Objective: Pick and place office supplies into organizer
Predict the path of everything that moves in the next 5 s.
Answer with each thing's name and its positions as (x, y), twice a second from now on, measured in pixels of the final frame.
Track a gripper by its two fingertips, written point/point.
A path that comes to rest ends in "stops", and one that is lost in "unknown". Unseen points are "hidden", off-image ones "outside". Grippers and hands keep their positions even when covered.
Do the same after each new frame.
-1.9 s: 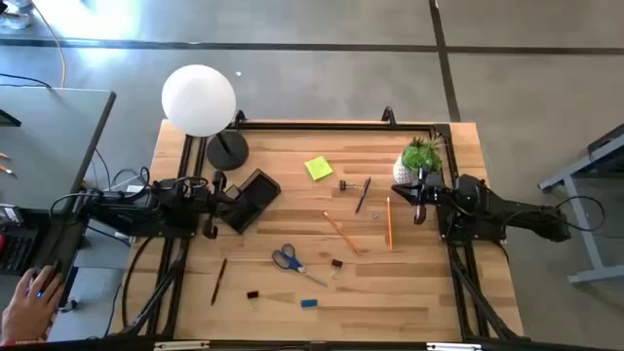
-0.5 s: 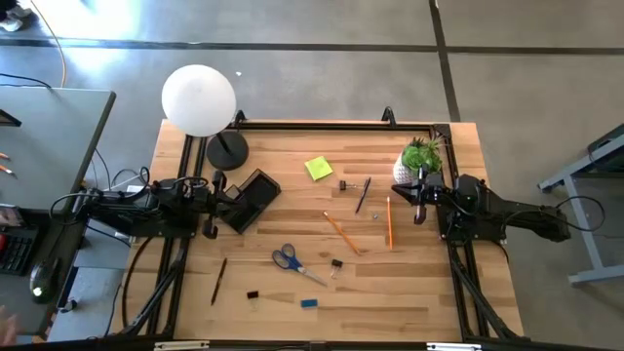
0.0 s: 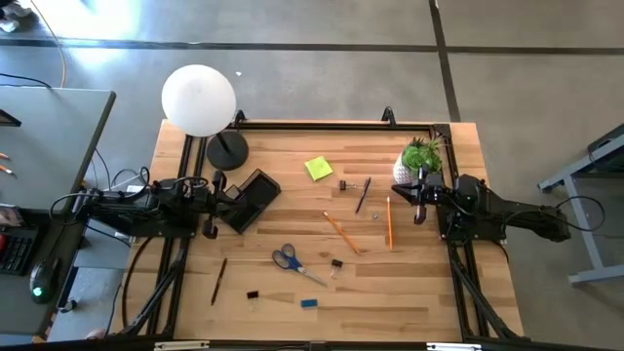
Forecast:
robot's left gripper: (245, 206)/(245, 206) (245, 206)/(245, 206) (245, 206)/(245, 206) (245, 206)/(245, 206) (245, 206)/(245, 206) (245, 207)/(245, 208) (245, 207)/(245, 207) (243, 200)/(243, 200) (252, 195)/(252, 195) (275, 200)/(275, 200) (280, 200)/(280, 200)
robot's right gripper: (391, 187)/(391, 187) (391, 187)/(391, 187) (391, 187)/(391, 187) (391, 187)/(391, 187) (391, 187)/(391, 187) (391, 187)/(391, 187) (391, 187)/(391, 187) (391, 184)/(391, 184) (378, 198)/(378, 194) (358, 211)/(360, 207) (344, 218)/(346, 213)

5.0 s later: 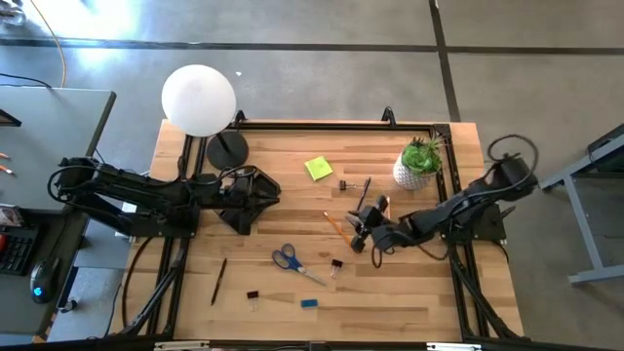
orange pencil: (342, 234) (342, 234) (341, 234) (340, 234) (339, 233) (343, 225) (342, 213) (332, 204) (324, 200) (321, 199) (319, 198)
robot's left gripper: (280, 200)/(280, 200) (280, 201)/(280, 201) (280, 201)/(280, 201) (280, 202)/(280, 202) (279, 202)/(279, 202) (279, 203)/(279, 203) (278, 203)/(278, 203) (289, 188)/(287, 204) (306, 189)/(304, 204) (304, 192)/(301, 203) (304, 186)/(303, 196)
robot's right gripper: (344, 218)/(346, 213) (333, 232)/(336, 227) (336, 231)/(339, 227) (338, 231)/(338, 230) (337, 231)/(338, 230) (336, 225)/(336, 224) (346, 201)/(346, 201) (331, 206)/(331, 206) (320, 201)/(320, 200) stops

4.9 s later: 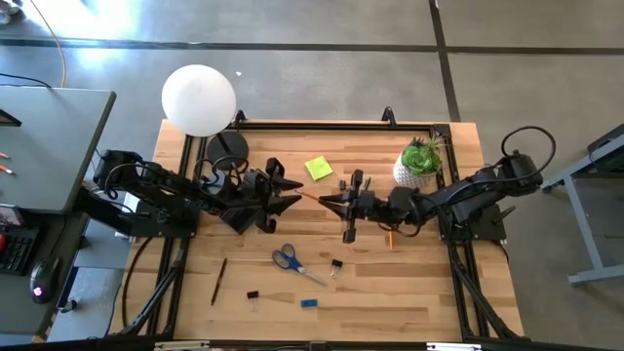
orange pencil: (320, 199) (315, 196) (315, 195) (309, 193) (304, 191) (298, 189) (251, 178) (234, 181) (232, 185) (237, 194) hidden
robot's left gripper: (304, 187)/(302, 197) (307, 187)/(307, 197) (305, 186)/(305, 196) (306, 187)/(306, 190) (308, 192)/(308, 193) (296, 187)/(296, 187) (244, 172)/(244, 172) (224, 170)/(224, 171) (226, 174)/(226, 174) (232, 180)/(235, 186) (240, 176)/(243, 184)

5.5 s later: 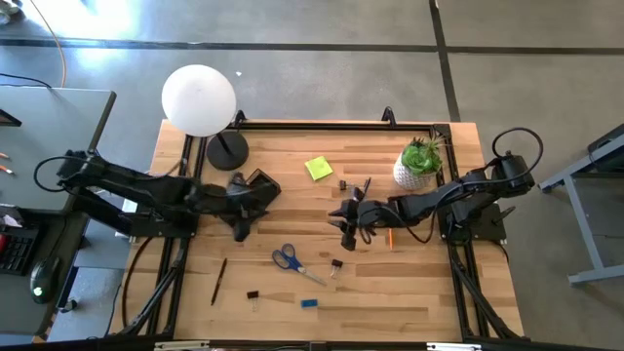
orange pencil: (390, 223) (390, 223) (390, 223) (392, 223) (395, 222) (396, 219) (389, 213) (382, 206) (379, 198) (377, 192) (380, 191)
robot's left gripper: (268, 205)/(269, 213) (297, 208)/(298, 217) (308, 217)/(308, 227) (308, 217)/(308, 227) (308, 218)/(308, 227) (307, 218)/(308, 227) (309, 216)/(309, 225) (310, 198)/(311, 207) (311, 201)/(312, 211) stops
robot's right gripper: (328, 222)/(330, 216) (367, 212)/(372, 207) (390, 216)/(395, 213) (388, 219)/(393, 217) (393, 217)/(394, 216) (393, 217)/(393, 217) (382, 202)/(383, 202) (369, 206)/(369, 206) (366, 197)/(368, 194) (369, 190)/(377, 186) (374, 192)/(382, 190)

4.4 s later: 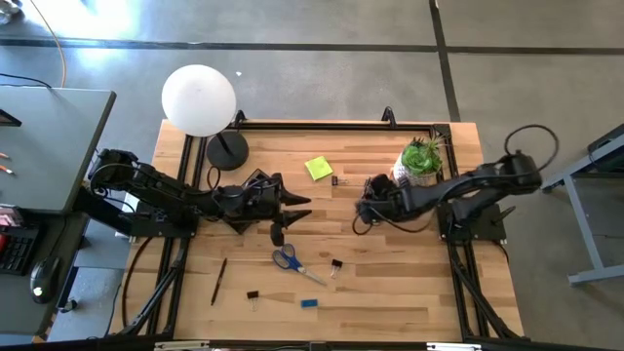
orange pencil: (376, 192) (379, 191) (381, 190) (382, 189) (379, 192) (371, 202) (361, 212) (352, 221) (351, 218) stops
dark grey pen: (363, 195) (363, 195) (363, 195) (363, 195) (362, 195) (360, 195) (354, 199) (349, 203) stops
robot's left gripper: (311, 203)/(312, 212) (312, 206)/(312, 215) (312, 209)/(312, 219) (312, 216)/(311, 225) (312, 219)/(310, 229) (311, 215)/(309, 226) (311, 218)/(309, 228) stops
robot's right gripper: (368, 190)/(375, 186) (375, 192)/(383, 190) (375, 195)/(383, 193) (375, 194)/(383, 194) (373, 204)/(380, 203) (371, 217)/(373, 216) (364, 235)/(365, 234) (357, 232)/(357, 232) (356, 225)/(356, 224) (349, 221)/(356, 219) (351, 226)/(355, 225)

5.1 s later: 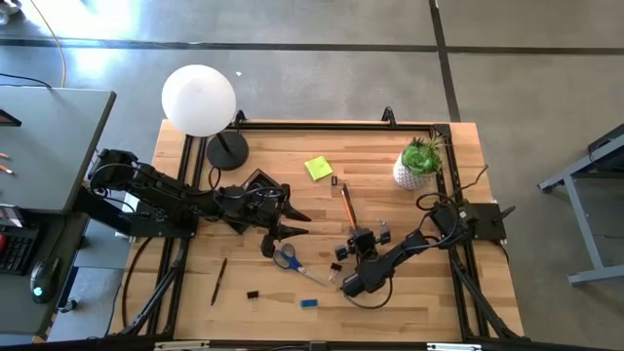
orange pencil: (350, 215) (349, 215) (348, 215) (350, 212) (352, 208) (347, 205) (336, 203) (334, 206) (334, 202) (333, 193) (337, 182)
robot's left gripper: (311, 222)/(309, 232) (311, 223)/(309, 232) (311, 222)/(309, 232) (311, 220)/(309, 230) (314, 198)/(313, 206) (315, 195)/(314, 203) (313, 197)/(310, 205) (325, 193)/(324, 202) (331, 197)/(330, 206) (323, 214)/(319, 223) (327, 182)/(328, 189)
robot's right gripper: (352, 227)/(355, 225) (353, 230)/(354, 229) (353, 228)/(354, 228) (355, 220)/(355, 220) (358, 215)/(359, 215) (354, 215)/(355, 215) (346, 221)/(347, 220) (344, 223)/(345, 222) (345, 222)/(345, 221) (345, 208)/(346, 208) (349, 201)/(350, 201)

